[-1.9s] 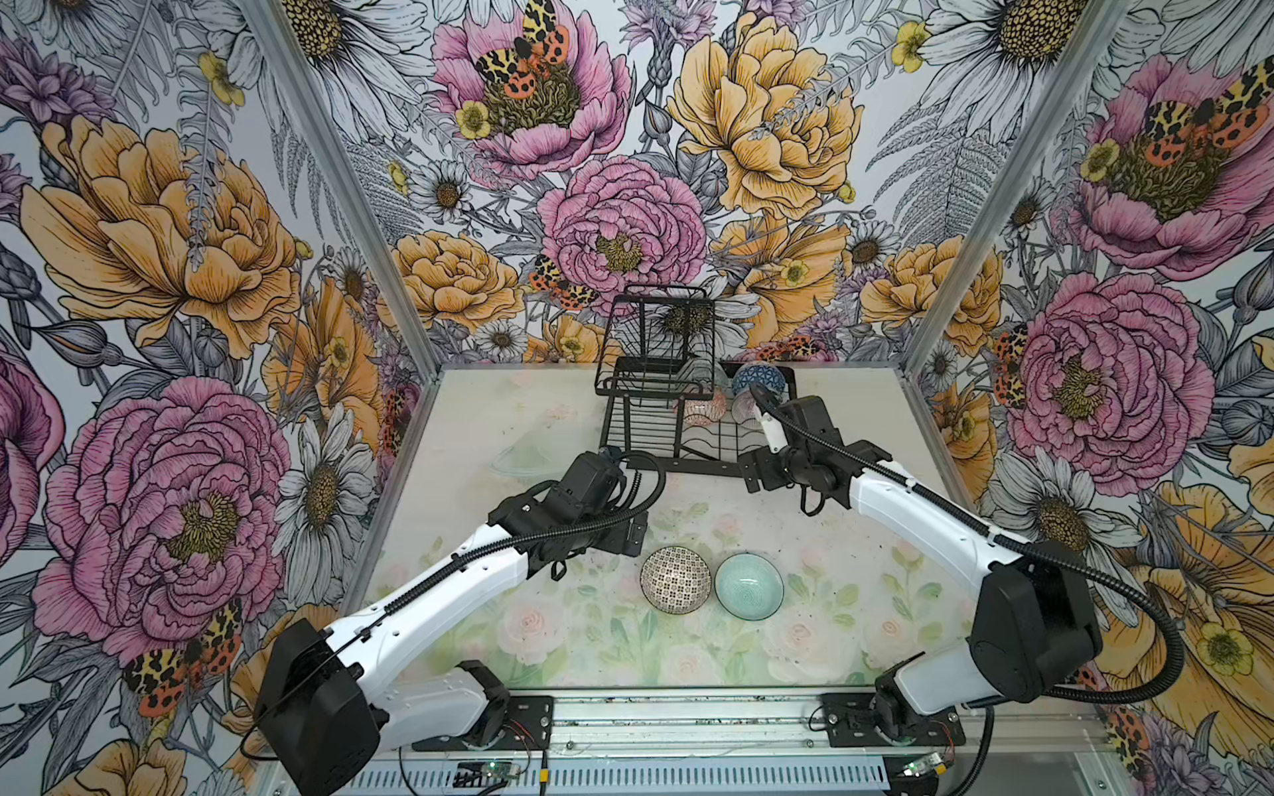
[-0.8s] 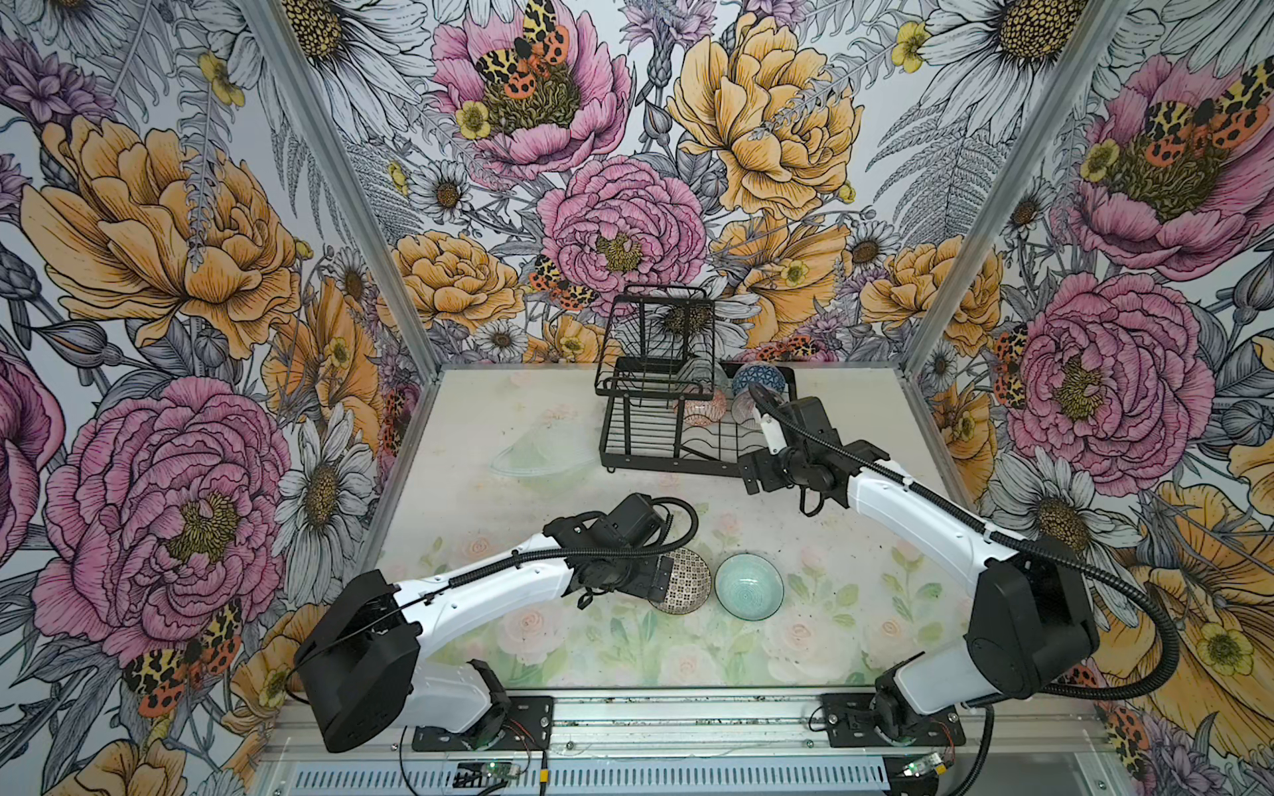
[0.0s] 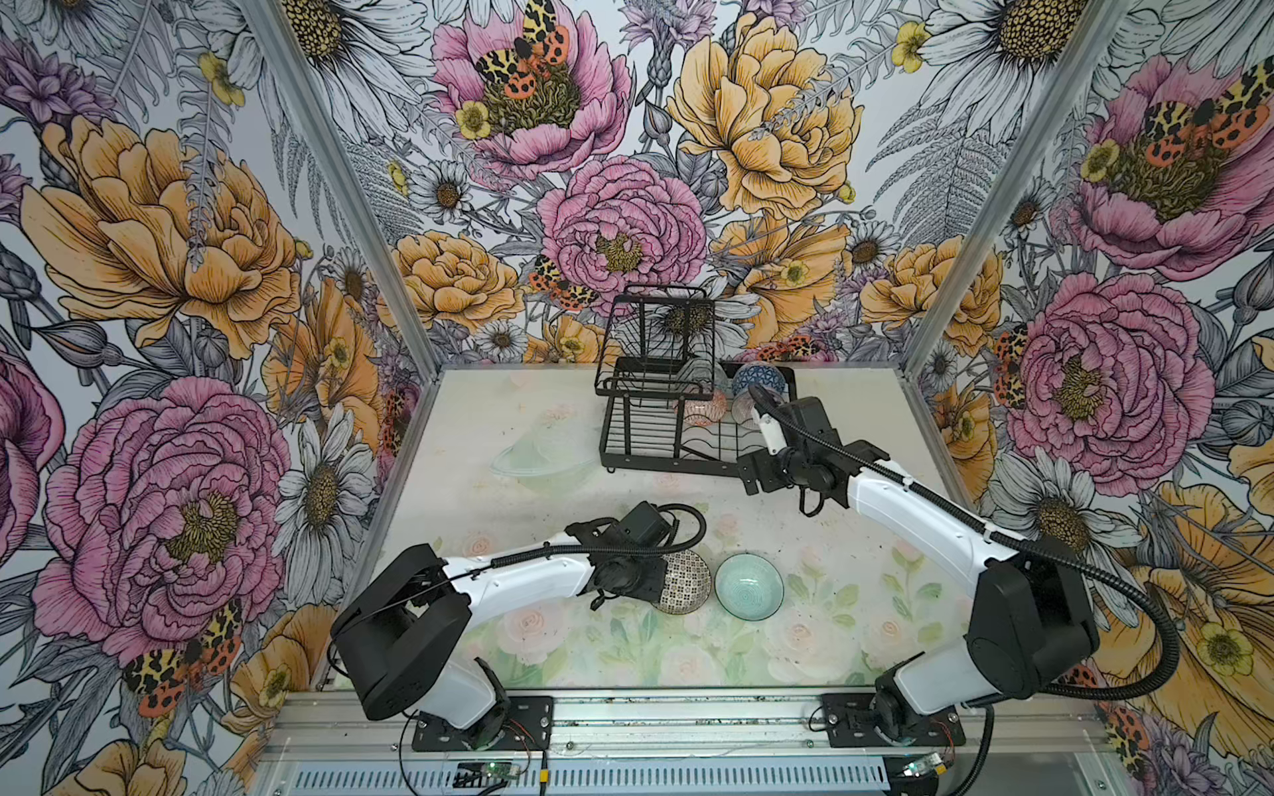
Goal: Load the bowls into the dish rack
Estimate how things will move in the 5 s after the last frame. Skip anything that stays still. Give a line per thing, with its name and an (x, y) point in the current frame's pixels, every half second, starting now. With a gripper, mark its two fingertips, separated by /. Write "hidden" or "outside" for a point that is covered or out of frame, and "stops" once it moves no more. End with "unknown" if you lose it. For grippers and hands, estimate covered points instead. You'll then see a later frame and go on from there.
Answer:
brown patterned bowl: (677, 579) (677, 591) (668, 556) (667, 513) (693, 472) (707, 451) (719, 450) (723, 452) (727, 448) (731, 444) (734, 430)
left gripper: (649, 591)/(657, 575) (649, 587)/(655, 579) (645, 557)/(647, 548) (647, 521)/(646, 511) (674, 481)/(670, 471) (688, 461)/(683, 451) (701, 460)/(695, 450) (705, 462)/(699, 452) (702, 462)/(687, 446) (699, 462)/(675, 440) (684, 455)/(658, 435)
right gripper: (748, 490)/(741, 460) (748, 490)/(741, 460) (753, 490)/(744, 459) (757, 488)/(745, 456) (750, 486)/(732, 452) (739, 482)/(721, 450) (741, 478)/(729, 450) (745, 470)/(739, 456) (748, 461)/(745, 449) (752, 452)/(751, 442) (746, 432)/(749, 423)

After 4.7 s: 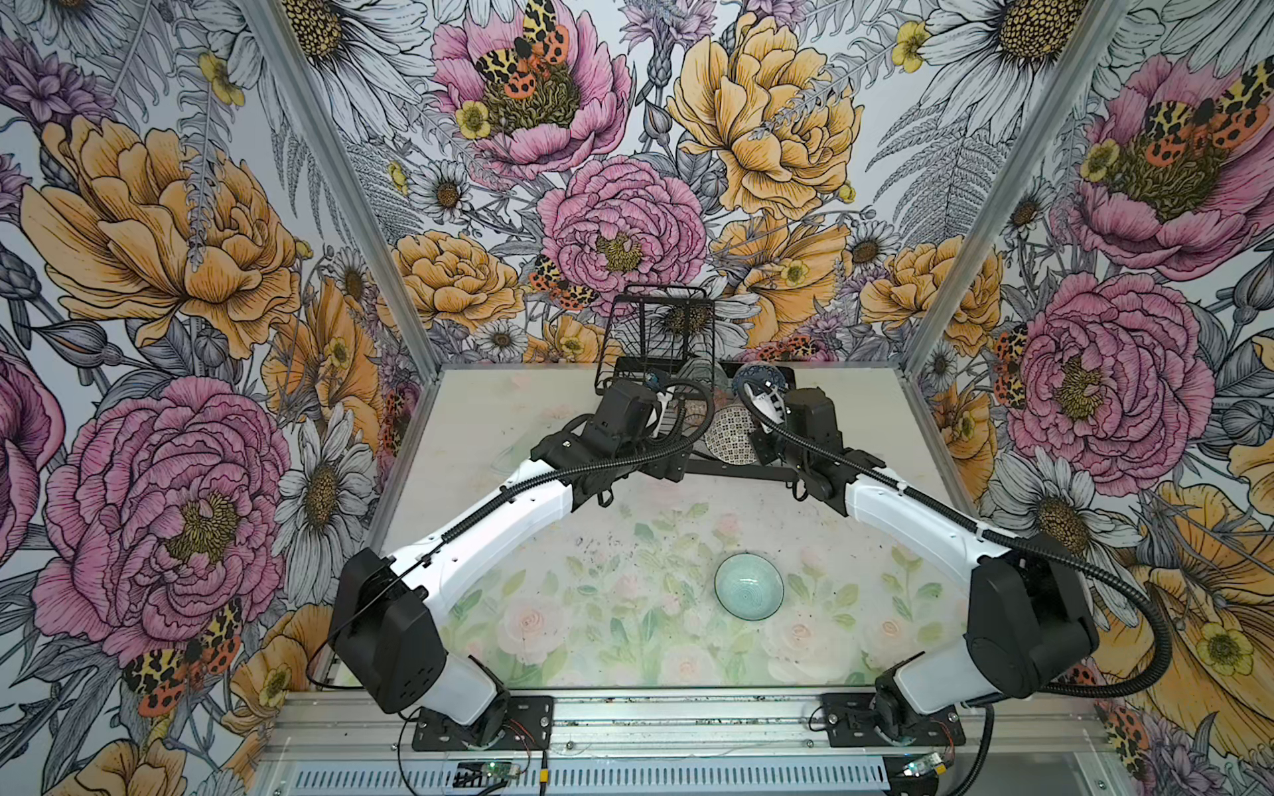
brown patterned bowl: (733, 434) (735, 426) (733, 421) (721, 420) (709, 420) (703, 422) stops
left gripper: (687, 456)/(661, 436) (682, 454)/(655, 435) (679, 454)/(651, 434) (678, 454)/(650, 434) (676, 454)/(648, 434) (672, 456)/(644, 436) (670, 456)/(643, 436) stops
right gripper: (752, 440)/(752, 430) (741, 425)/(746, 416) (731, 416)/(739, 408) (717, 415)/(725, 407) (705, 414)/(712, 406) (698, 416)/(706, 408) (696, 417)/(704, 408) (695, 419)/(703, 410) stops

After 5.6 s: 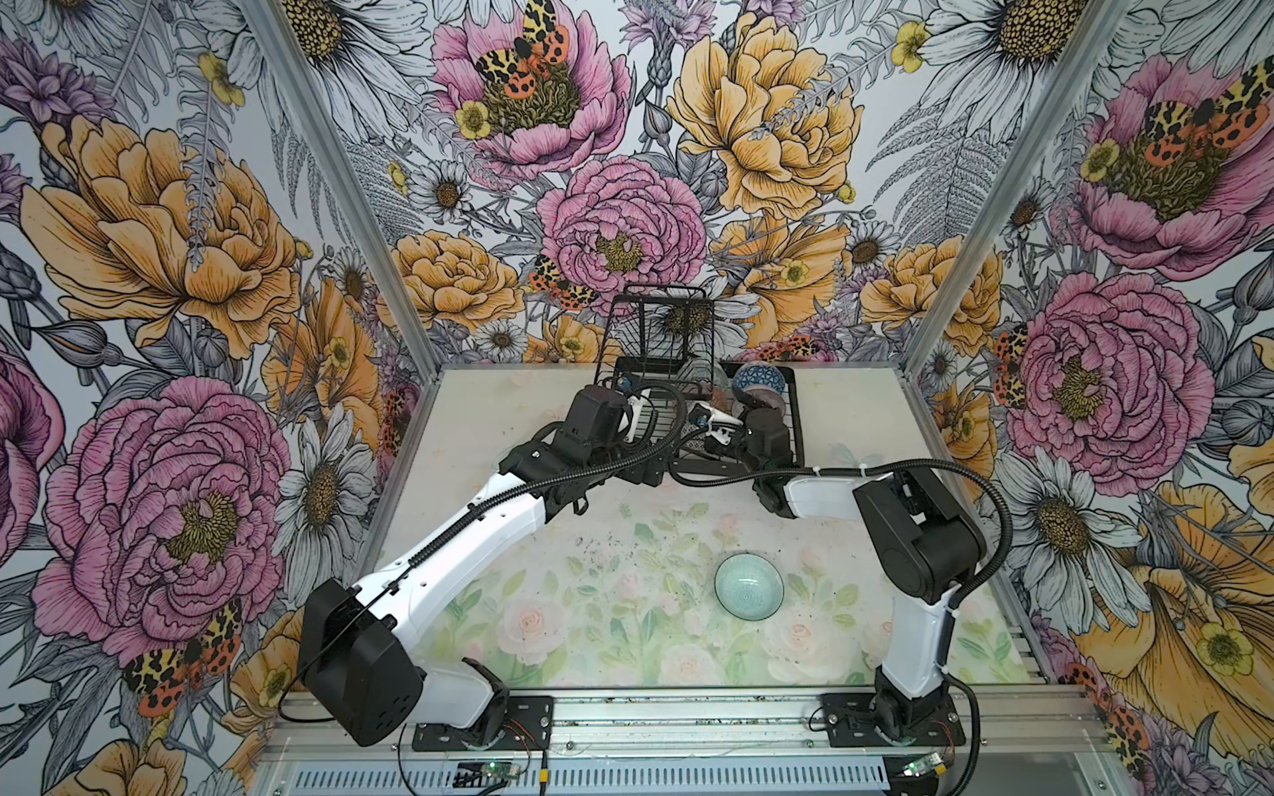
mint green bowl: (748, 585) (748, 585) (748, 585) (748, 585) (748, 585) (748, 585) (749, 587) (752, 594) (757, 607) (741, 601) (732, 550)
left gripper: (663, 462)/(635, 442) (663, 462)/(635, 443) (665, 478)/(645, 457) (680, 540)/(689, 510) (708, 593)/(720, 563) (723, 611)/(737, 583) (731, 613)/(743, 592) (731, 605)/(740, 592) (733, 601)/(739, 591) (717, 595)/(723, 585) (710, 550)/(712, 540)
right gripper: (697, 428)/(713, 408) (720, 435)/(736, 414) (747, 441)/(759, 415) (770, 450)/(762, 418) (770, 444)/(762, 412) (768, 445)/(760, 413) (768, 446)/(760, 414) (768, 447)/(760, 415) (766, 450)/(758, 418) stops

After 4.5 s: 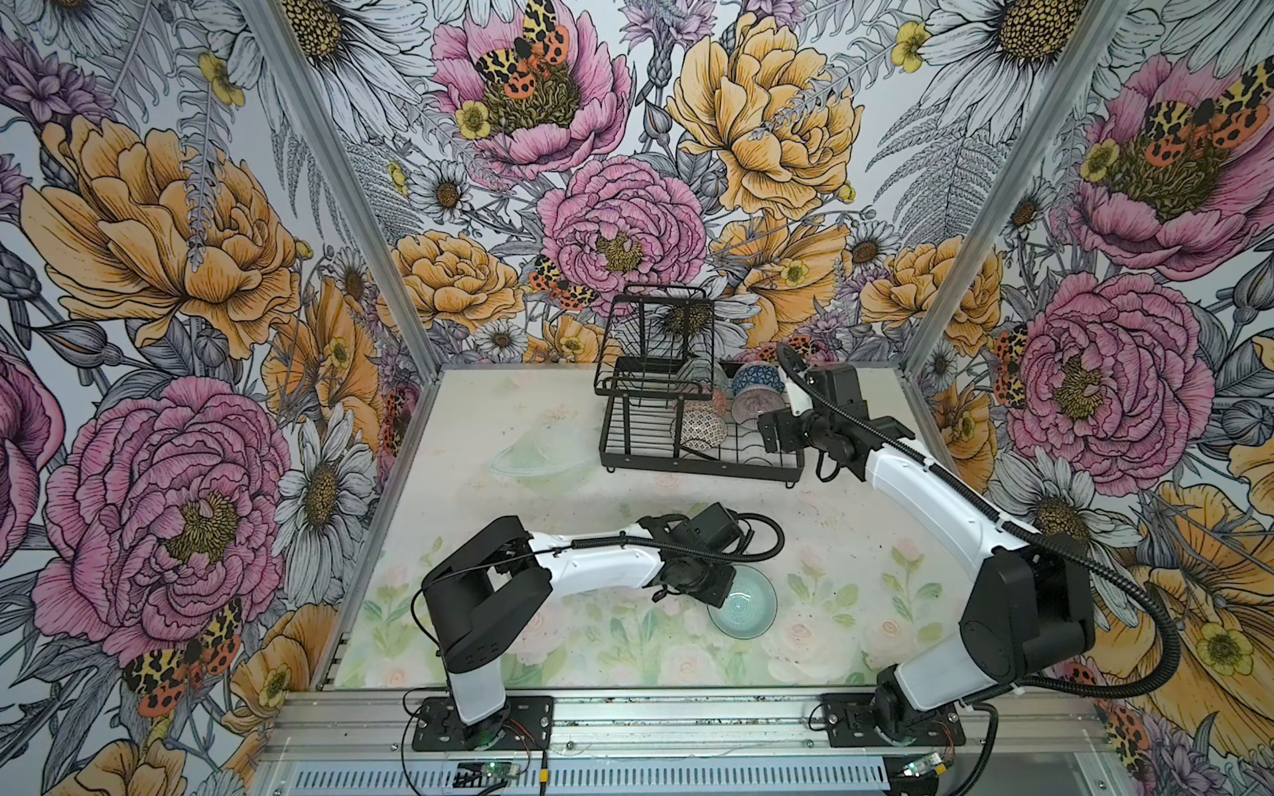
mint green bowl: (741, 601) (732, 550) (724, 498) (722, 463) (725, 448) (729, 445) (731, 446) (731, 446) (742, 449) (748, 446) (752, 441)
left gripper: (717, 595)/(723, 585) (710, 550)/(712, 540) (703, 505)/(701, 496) (703, 473)/(698, 463) (707, 458)/(701, 448) (710, 455)/(704, 445) (711, 456)/(704, 446) (711, 458)/(703, 446) (714, 461)/(691, 439) (702, 461)/(676, 438) (686, 459)/(659, 438)
right gripper: (766, 450)/(758, 418) (769, 457)/(758, 425) (771, 465)/(758, 433) (759, 472)/(746, 442) (749, 473)/(739, 443) (750, 468)/(742, 445) (751, 463)/(745, 448) (751, 458)/(746, 448) (762, 458)/(760, 448) (762, 448)/(762, 439) (758, 436)/(762, 427)

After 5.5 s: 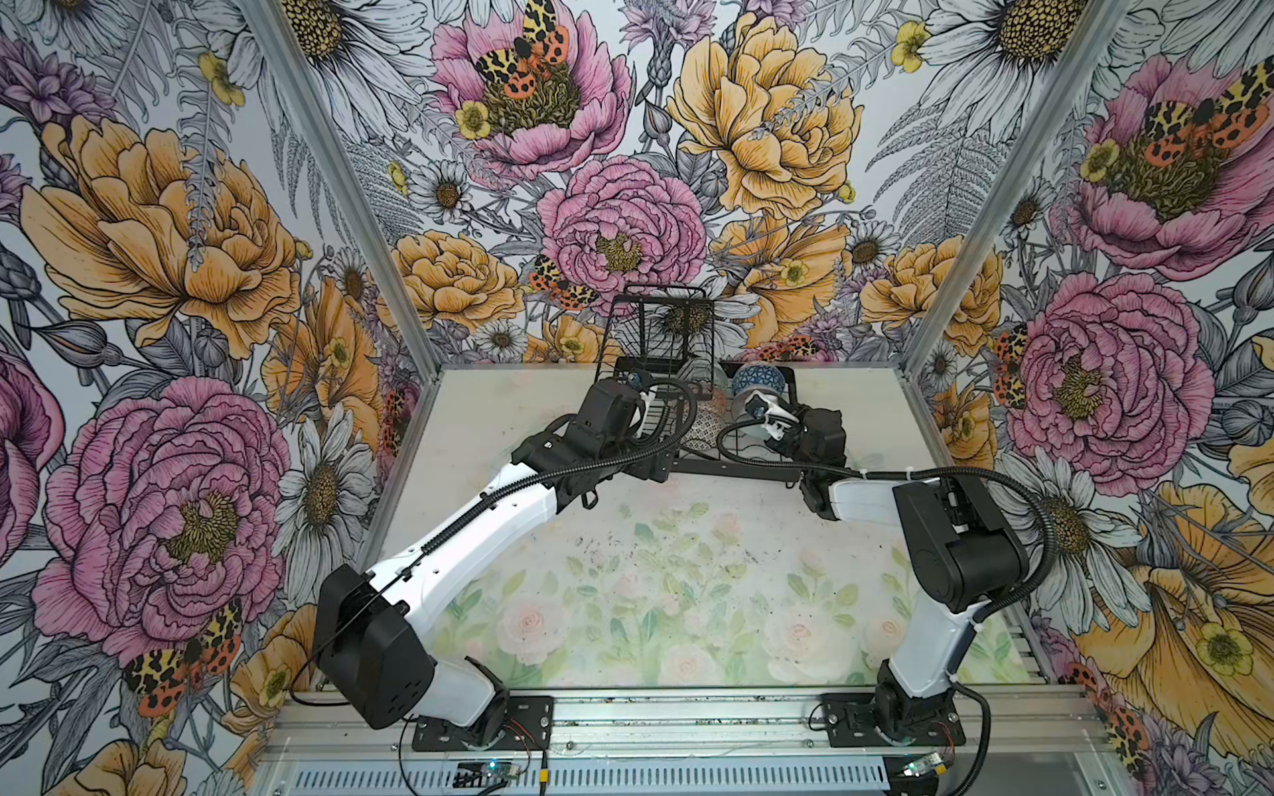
left gripper: (671, 458)/(643, 438) (669, 458)/(641, 438) (669, 458)/(641, 438) (669, 458)/(641, 438) (669, 458)/(641, 438) (667, 459)/(639, 439) (664, 462)/(635, 442) (649, 465)/(616, 446) (592, 466)/(539, 458) (540, 463)/(468, 472) (524, 463)/(455, 477)
right gripper: (754, 424)/(762, 416) (752, 430)/(760, 422) (751, 430)/(759, 422) (751, 430)/(758, 422) (751, 431)/(758, 420) (749, 437)/(760, 415) (753, 439)/(766, 413) (770, 436)/(789, 406) (807, 435)/(850, 405) (824, 462)/(888, 453) (830, 471)/(893, 466)

